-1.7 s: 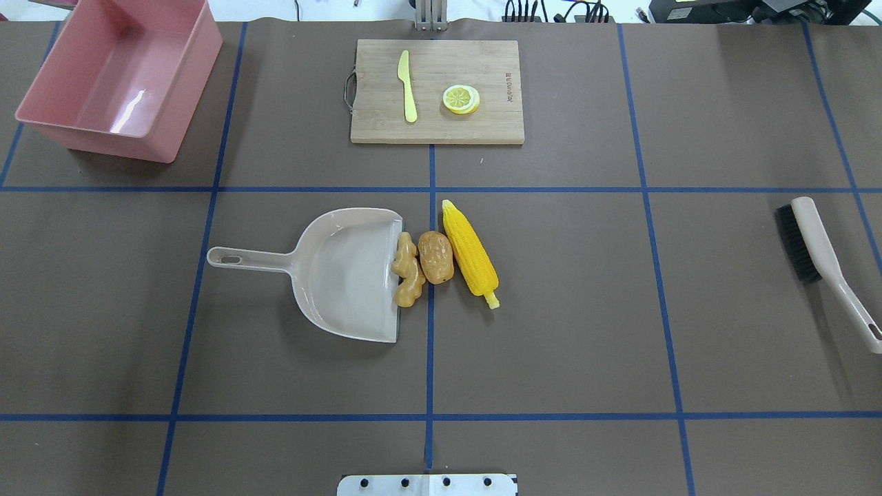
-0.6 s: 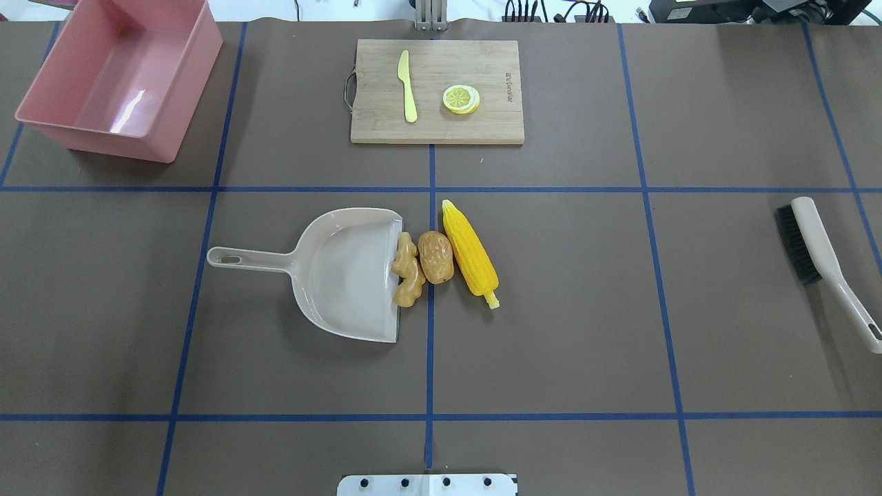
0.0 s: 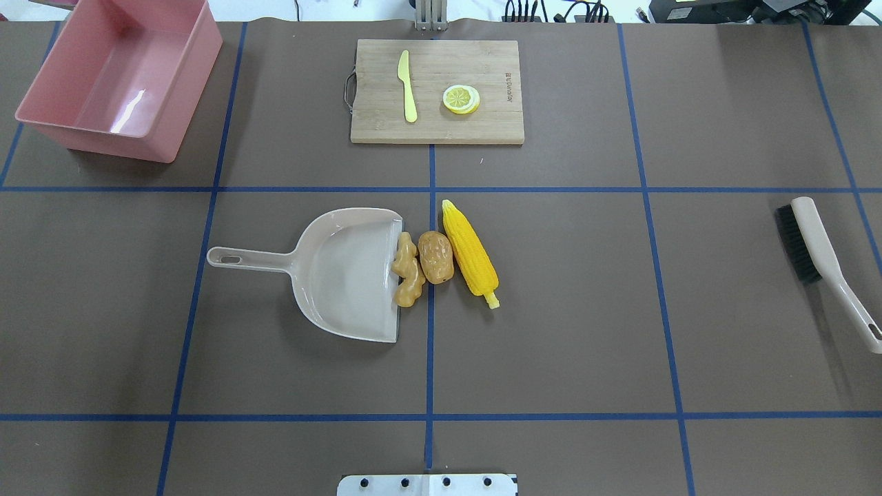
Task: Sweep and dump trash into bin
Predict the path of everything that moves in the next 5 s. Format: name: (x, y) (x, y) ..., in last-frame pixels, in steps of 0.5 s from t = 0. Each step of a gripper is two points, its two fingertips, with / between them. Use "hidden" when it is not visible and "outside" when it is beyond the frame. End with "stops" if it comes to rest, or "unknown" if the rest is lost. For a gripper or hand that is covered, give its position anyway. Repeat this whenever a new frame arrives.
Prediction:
robot's left gripper: outside outside outside outside (56, 221)/(83, 256) (157, 226)/(162, 277) (195, 230)/(193, 282) (244, 228)/(242, 281) (252, 228)/(250, 280) stops
robot's right gripper: outside outside outside outside outside outside outside (858, 291)/outside (824, 296)/(868, 282) (817, 313)/(862, 302) (827, 326)/(872, 316)

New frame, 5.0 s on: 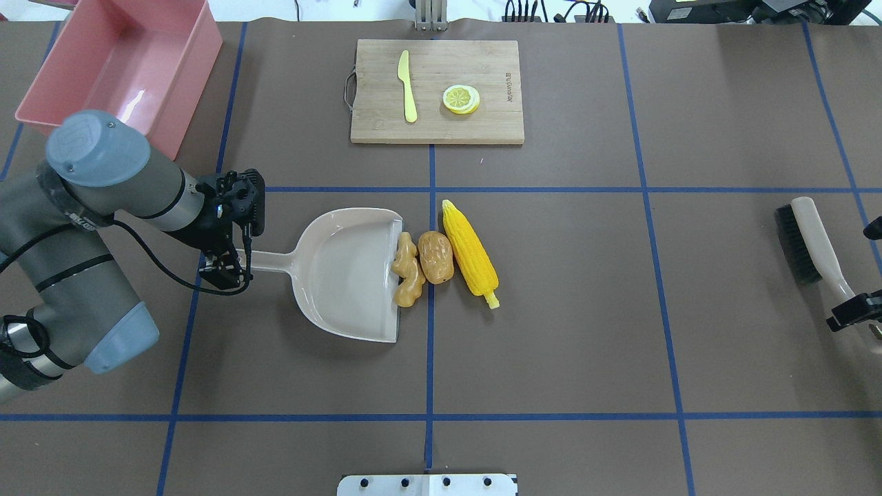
white brush with black bristles: (823, 262) (819, 262) (813, 257) (791, 223) (736, 176) (653, 163) (590, 184) (549, 234) (508, 245) (468, 251) (428, 258)
yellow corn cob: (470, 254) (470, 254) (470, 254) (470, 254) (470, 254) (470, 254) (470, 254) (470, 254) (449, 254) (426, 254) (402, 254)
brown potato: (436, 256) (436, 256) (436, 256) (436, 256) (436, 256) (436, 256) (436, 256) (436, 256) (415, 254) (393, 250) (370, 247)
tan ginger root: (408, 270) (408, 270) (408, 270) (408, 270) (408, 270) (408, 270) (408, 270) (408, 270) (396, 276) (383, 283) (370, 290)
robot's left gripper: (250, 230)/(249, 279) (255, 226)/(253, 276) (254, 226)/(251, 276) (250, 233)/(246, 282) (249, 242)/(244, 290) (247, 246)/(243, 293) (248, 249)/(243, 292) (249, 252)/(245, 291) (251, 252)/(244, 290) (252, 244)/(236, 292) (249, 246)/(234, 293)
robot's right gripper: (827, 326)/(872, 316) (832, 326)/(860, 320) (834, 320)/(848, 317) (822, 293)/(836, 290) (753, 237)/(767, 232) (665, 225)/(680, 220) (595, 245)/(611, 242) (550, 297)/(566, 294) (532, 330)/(547, 326) (484, 321)/(499, 318) (430, 311)/(445, 309)

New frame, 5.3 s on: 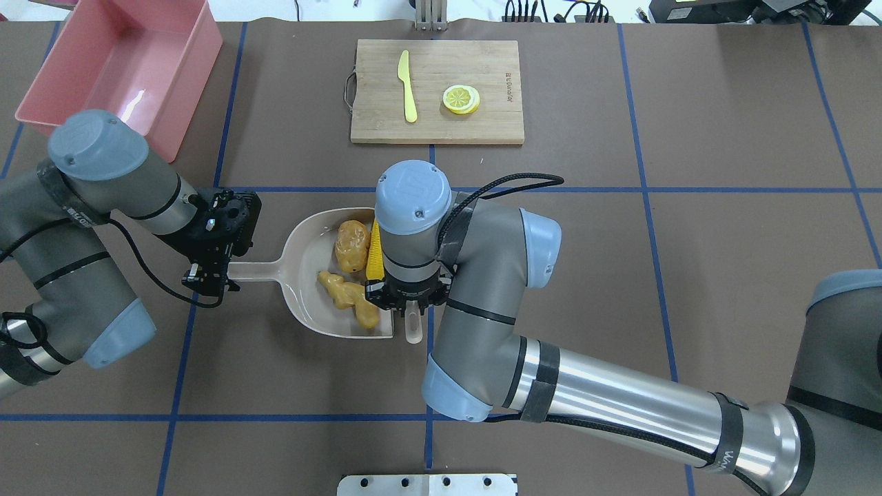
white dustpan: (322, 273) (307, 274) (305, 278) (305, 277) (306, 276) (306, 273) (307, 259) (290, 226) (254, 171) (197, 126) (133, 90)
white brush with black bristles: (407, 260) (370, 272) (349, 270) (364, 272) (379, 274) (401, 275) (458, 270) (541, 249) (654, 209) (757, 213) (785, 228)
yellow corn cob: (382, 254) (345, 254) (331, 256) (333, 257) (336, 257) (338, 255) (338, 242) (319, 207) (280, 149) (225, 108) (169, 77)
brown potato: (353, 247) (315, 245) (302, 255) (302, 253) (302, 252) (302, 249) (300, 238) (280, 208) (239, 158) (181, 118) (117, 86)
tan ginger root: (350, 298) (316, 300) (306, 307) (306, 306) (307, 305) (308, 303) (310, 291) (296, 260) (264, 205) (212, 163) (156, 127)
robot's left gripper: (249, 251)/(237, 290) (248, 268)/(244, 280) (246, 274)/(245, 275) (245, 274)/(245, 275) (244, 271)/(244, 273) (246, 268)/(246, 270) (251, 266)/(251, 267) (226, 230)/(225, 232) (186, 193)/(186, 194) (128, 160)/(128, 161) (64, 130)/(65, 131)
robot's right gripper: (403, 313)/(419, 311) (361, 330)/(377, 329) (337, 330)/(354, 330) (342, 328)/(359, 328) (366, 331)/(382, 331) (387, 338)/(403, 338) (434, 345)/(450, 344) (544, 313)/(561, 311) (663, 272)/(680, 269) (769, 279)/(786, 277) (803, 296)/(819, 294)

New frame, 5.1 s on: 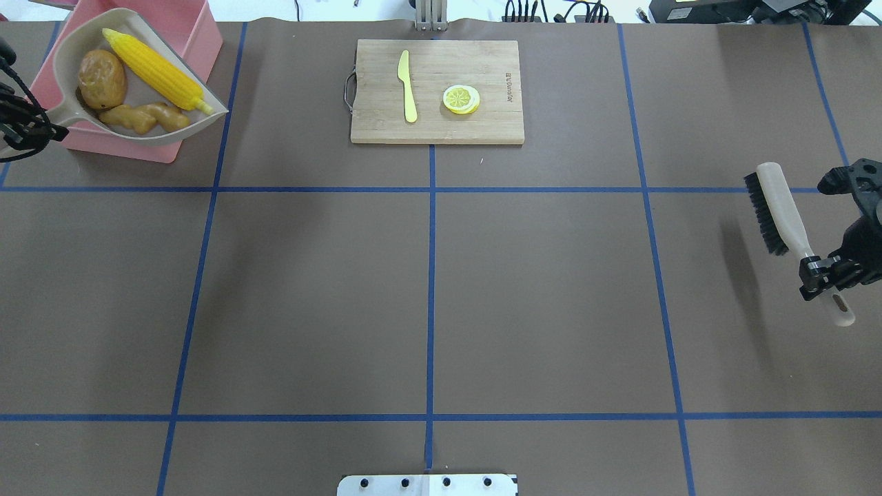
white dustpan: (119, 81) (98, 82) (78, 82) (60, 83) (52, 88) (51, 92) (49, 82) (50, 54) (113, 84) (212, 162) (311, 258)
white brush with black bristles: (790, 231) (764, 231) (739, 231) (718, 234) (721, 259) (716, 265) (707, 269) stops
yellow corn cob: (156, 70) (130, 69) (104, 67) (89, 67) (129, 70) (157, 65) (172, 63) hidden hidden hidden hidden
brown potato: (102, 79) (76, 79) (51, 79) (36, 79) (81, 74) (119, 70) (142, 71) (145, 74) hidden hidden (143, 74)
tan ginger root: (143, 118) (123, 113) (103, 107) (89, 102) (113, 100) (126, 91) (140, 93) (142, 106) hidden hidden (138, 107)
robot's left gripper: (57, 130)/(58, 131) (33, 141)/(34, 141) outside outside outside outside outside outside (3, 92)/(4, 93) (152, 198)/(152, 199) (252, 268)/(252, 269)
robot's right gripper: (800, 295)/(816, 293) (763, 273)/(778, 272) (734, 275)/(748, 274) (724, 294)/(739, 293) (729, 320)/(745, 319) (731, 327)/(747, 326) (715, 324)/(763, 320) (709, 314)/(761, 309) (773, 214)/(829, 216) outside outside

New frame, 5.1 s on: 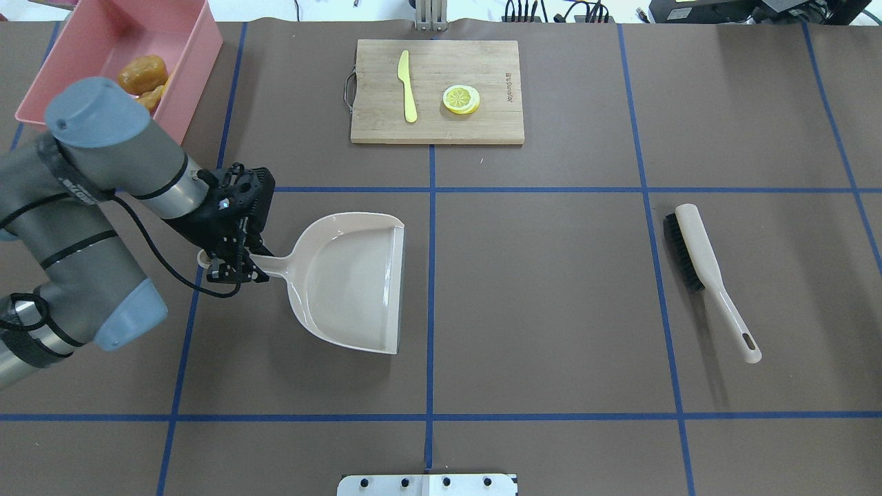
white dustpan: (333, 280) (341, 278) (349, 276) (357, 274) stops
robot's left gripper: (267, 273)/(267, 274) (292, 276)/(292, 277) (297, 265)/(297, 266) (307, 244)/(300, 275) (283, 187)/(279, 237) (91, 114)/(118, 158) outside outside outside stops

